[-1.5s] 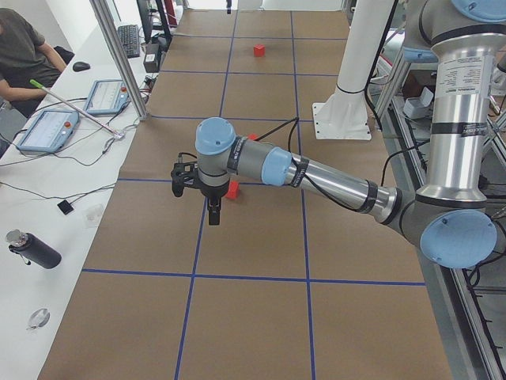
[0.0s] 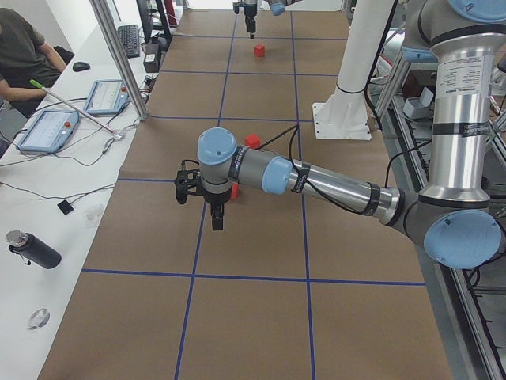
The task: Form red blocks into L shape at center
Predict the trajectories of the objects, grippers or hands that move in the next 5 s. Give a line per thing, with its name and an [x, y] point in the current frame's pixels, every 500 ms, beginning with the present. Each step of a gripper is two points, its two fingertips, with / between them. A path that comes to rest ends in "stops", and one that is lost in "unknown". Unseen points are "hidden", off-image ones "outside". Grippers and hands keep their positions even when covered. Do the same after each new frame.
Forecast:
red block: [259, 51] [259, 51] [259, 51] [259, 51] [258, 50] [254, 49] [249, 47] [244, 48] [239, 60] [242, 77] [243, 95]
robot's left gripper: [217, 227]/[217, 200] [217, 223]/[217, 197] [217, 222]/[218, 195] [217, 220]/[218, 193] [217, 219]/[218, 193] [217, 219]/[218, 193] [217, 217]/[218, 191] [220, 210]/[221, 183] stops
robot's right gripper: [252, 40]/[249, 34] [261, 49]/[255, 44] [262, 50]/[256, 45] [263, 50]/[255, 45] [264, 51]/[255, 46] [264, 52]/[257, 48] [261, 49]/[256, 47] [246, 49]/[244, 46] [241, 62]/[241, 59] [243, 79]/[245, 75] [245, 97]/[248, 93]

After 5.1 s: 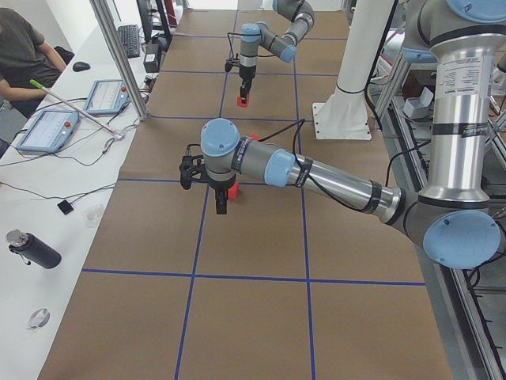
red block: [243, 101] [244, 107] [245, 113] [247, 114] [248, 115] [249, 116] [249, 116] hidden hidden hidden hidden
robot's left gripper: [222, 209]/[223, 182] [222, 210]/[223, 184] [222, 211]/[223, 184] [222, 211]/[223, 185] [222, 211]/[223, 185] [222, 211]/[223, 185] [222, 212]/[223, 185] [227, 191]/[225, 167] [247, 154]/[238, 138] [257, 143]/[246, 131] [260, 144]/[249, 133]
robot's right gripper: [244, 103]/[246, 98] [243, 114]/[246, 108] [246, 116]/[248, 110] [248, 117]/[250, 111] [250, 118]/[251, 112] [250, 119]/[251, 113] [250, 120]/[252, 112] [247, 109]/[248, 100] [245, 85]/[247, 77] [244, 81]/[246, 73] [245, 81]/[246, 73]

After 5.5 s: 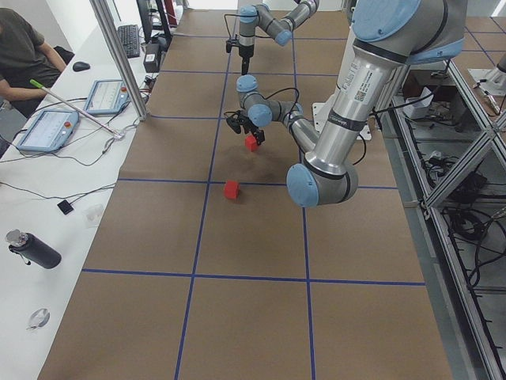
red block: [252, 142] [252, 142] [251, 142] [246, 138] [238, 131] [230, 124] [231, 120] [232, 116] [236, 115] stops
robot's left gripper: [258, 145]/[247, 134] [258, 147]/[247, 136] [254, 148]/[245, 139] [249, 146]/[243, 140] [238, 135]/[235, 127] [226, 129]/[227, 122] [223, 124]/[224, 117] [226, 120]/[228, 113] [233, 119]/[234, 112] stops

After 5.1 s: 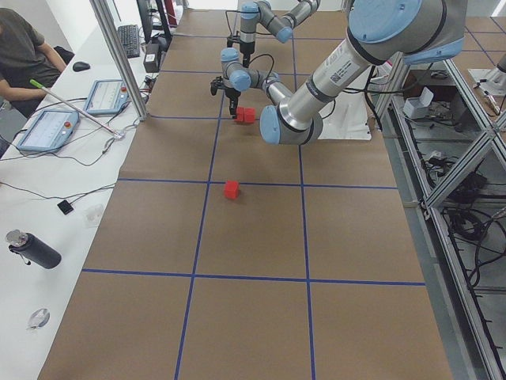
robot's left gripper: [235, 119]/[236, 112] [235, 119]/[237, 113] [236, 120]/[237, 113] [236, 120]/[238, 114] [236, 120]/[238, 114] [237, 122]/[238, 115] [236, 119]/[238, 108] [238, 120]/[240, 107] [234, 149]/[237, 134] [225, 182]/[233, 167] [225, 192]/[235, 177]

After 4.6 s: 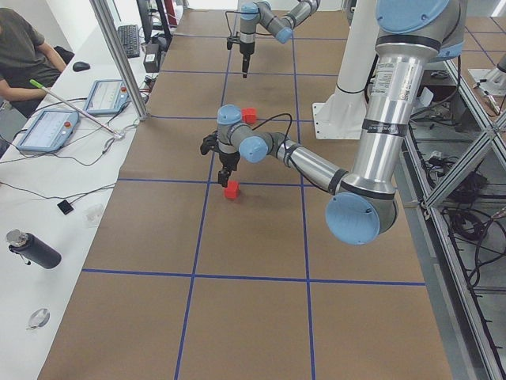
red block: [231, 189] [231, 189] [231, 189] [231, 188] [231, 186] [229, 177] [226, 159] [228, 148] [232, 138] [235, 129] [237, 126]
robot's left gripper: [225, 186]/[234, 171] [225, 192]/[234, 177] [226, 194]/[234, 178] [227, 195]/[235, 180] [227, 195]/[233, 182] [224, 184]/[227, 175] [223, 167]/[221, 158] [233, 139]/[225, 134] [244, 129]/[234, 127] stops

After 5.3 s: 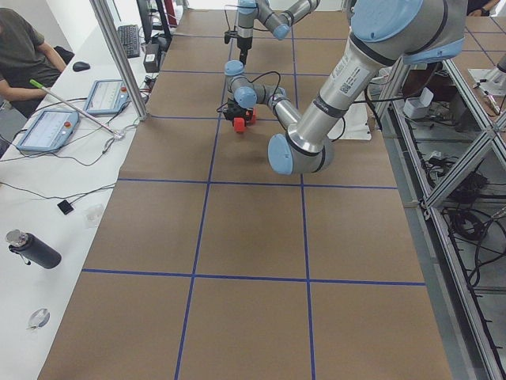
robot's left gripper: [245, 126]/[235, 126] [245, 124]/[235, 124] [245, 124]/[235, 124] [245, 124]/[235, 124] [245, 123]/[235, 123] [247, 124]/[235, 124] [250, 121]/[233, 121] [248, 116]/[231, 115] [253, 142]/[235, 134] [237, 186]/[225, 169] [213, 229]/[213, 203]
robot's right gripper: [242, 73]/[244, 65] [242, 71]/[244, 64] [242, 71]/[244, 64] [242, 71]/[244, 64] [242, 71]/[244, 64] [242, 71]/[244, 64] [242, 71]/[244, 64] [240, 69]/[243, 62] [236, 50]/[239, 44] [237, 25]/[238, 21] [239, 12]/[239, 7]

